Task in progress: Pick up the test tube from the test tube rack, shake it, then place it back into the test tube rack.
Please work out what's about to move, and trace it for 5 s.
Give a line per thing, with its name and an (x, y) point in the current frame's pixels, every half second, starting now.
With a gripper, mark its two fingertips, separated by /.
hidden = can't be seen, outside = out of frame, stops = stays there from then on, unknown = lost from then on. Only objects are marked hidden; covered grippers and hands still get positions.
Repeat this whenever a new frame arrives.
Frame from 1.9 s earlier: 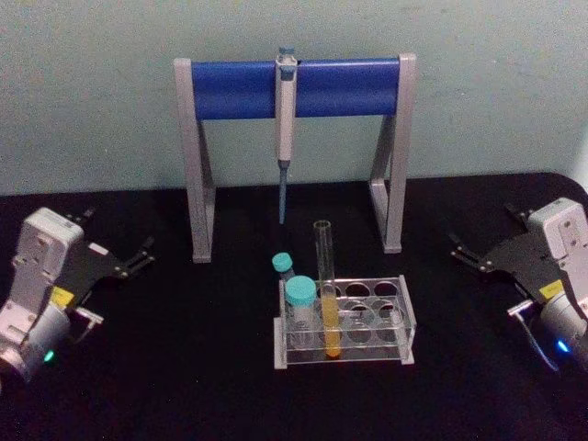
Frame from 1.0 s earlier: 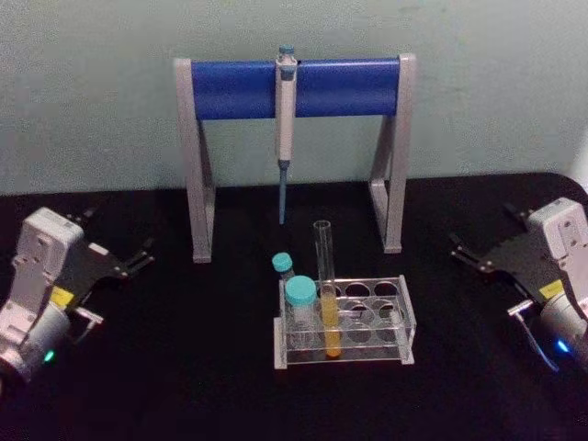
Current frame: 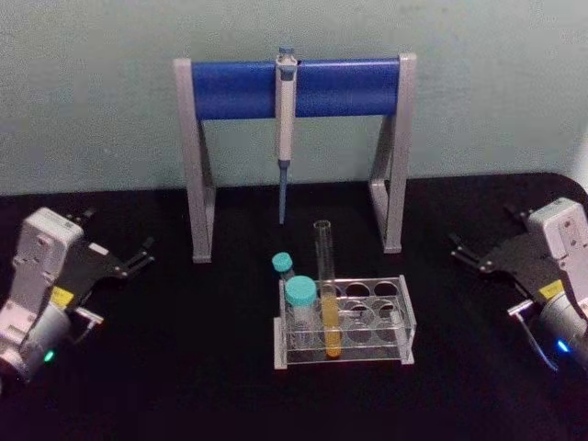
robot's right gripper: (456, 235)/(509, 206) (456, 235)/(509, 206) (456, 236)/(508, 207) (443, 255)/(495, 223) (401, 279)/(450, 245) (350, 286)/(393, 249) (314, 276)/(354, 239) (298, 270)/(338, 234) (298, 268)/(337, 234) (299, 267)/(336, 234) (307, 258)/(327, 241)

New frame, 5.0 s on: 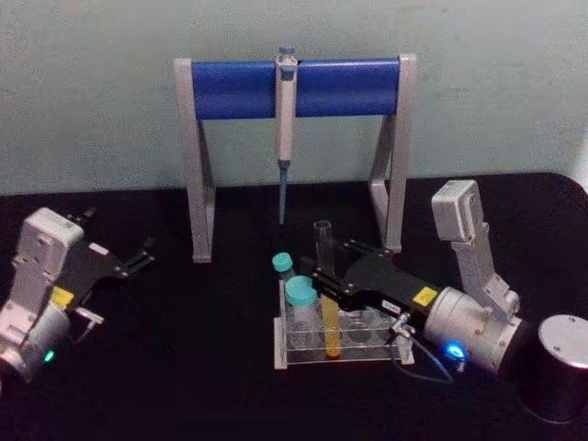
glass test tube with orange liquid: (327, 289) (328, 288) (329, 284) (336, 273) (345, 249) (355, 224) (365, 200) (379, 220) (347, 219) (358, 213) (384, 206)
robot's right gripper: (307, 258)/(327, 241) (314, 254)/(323, 246) (315, 253)/(324, 245) (326, 244)/(336, 235) (335, 209)/(345, 200) (343, 175)/(354, 166) (351, 165)/(362, 157) (379, 186)/(390, 177) (331, 193)/(341, 184) (343, 167)/(354, 159) (375, 167)/(386, 159)

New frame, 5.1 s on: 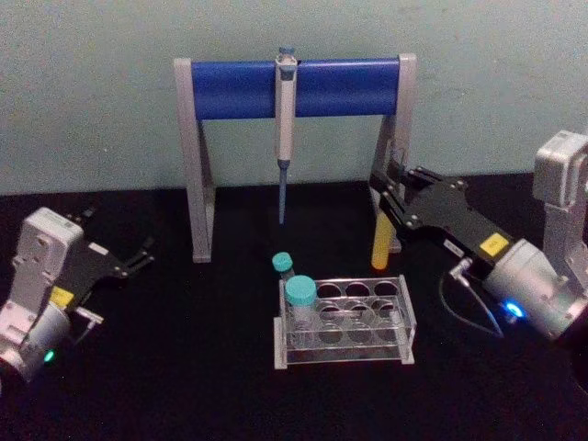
glass test tube with orange liquid: (389, 205) (364, 245) (346, 209) (364, 196) (376, 200) (389, 217) (358, 238) (352, 206) (360, 202) (366, 200) (364, 207)
robot's right gripper: (380, 172)/(391, 164) (352, 211)/(362, 201) (340, 175)/(351, 166) (357, 164)/(368, 156) (365, 163)/(377, 155) (386, 188)/(398, 179) (342, 208)/(353, 197) (349, 170)/(360, 162) (357, 168)/(369, 159) (358, 168)/(369, 160) (356, 174)/(367, 165)

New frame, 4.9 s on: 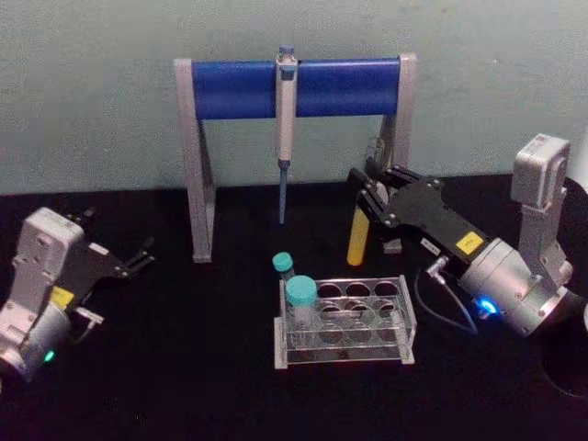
glass test tube with orange liquid: (366, 202) (357, 228) (349, 252) (341, 264) (336, 270) (334, 279) (332, 288) stops
robot's right gripper: (357, 171)/(368, 162) (349, 196)/(359, 186) (336, 229)/(344, 218) (331, 233)/(340, 222) (326, 243)/(334, 233) (322, 253)/(331, 244) (320, 259)/(329, 250) (320, 260)/(329, 250) (316, 262)/(331, 246) (307, 272)/(339, 237) (309, 256)/(347, 216)

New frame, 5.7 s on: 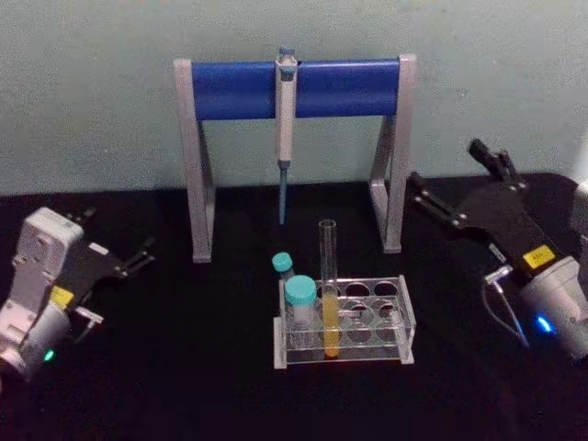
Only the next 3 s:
robot's right gripper: (419, 176)/(479, 146) (428, 244)/(483, 225) (424, 265)/(476, 247) stops

